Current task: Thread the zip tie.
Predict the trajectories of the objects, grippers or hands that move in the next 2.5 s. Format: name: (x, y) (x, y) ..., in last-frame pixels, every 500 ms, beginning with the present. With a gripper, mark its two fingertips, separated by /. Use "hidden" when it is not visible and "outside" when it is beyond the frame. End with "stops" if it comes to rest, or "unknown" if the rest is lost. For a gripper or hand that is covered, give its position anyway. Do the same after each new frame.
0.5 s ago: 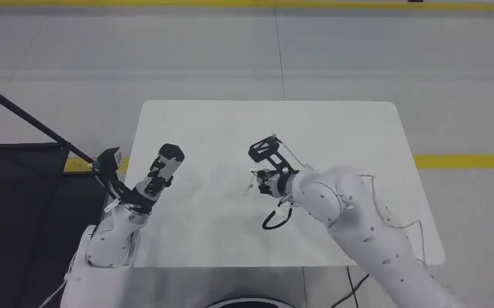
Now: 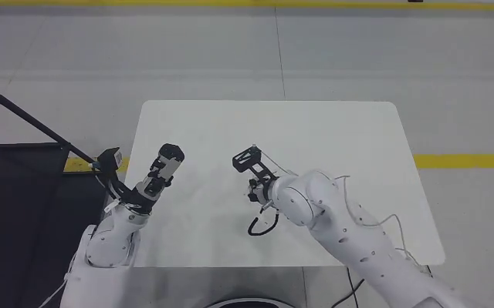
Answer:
robot's right gripper: (250, 189)/(250, 189) (237, 195)/(248, 187) (234, 193)/(253, 180) (243, 173)/(282, 154) (275, 166)/(320, 144) unknown

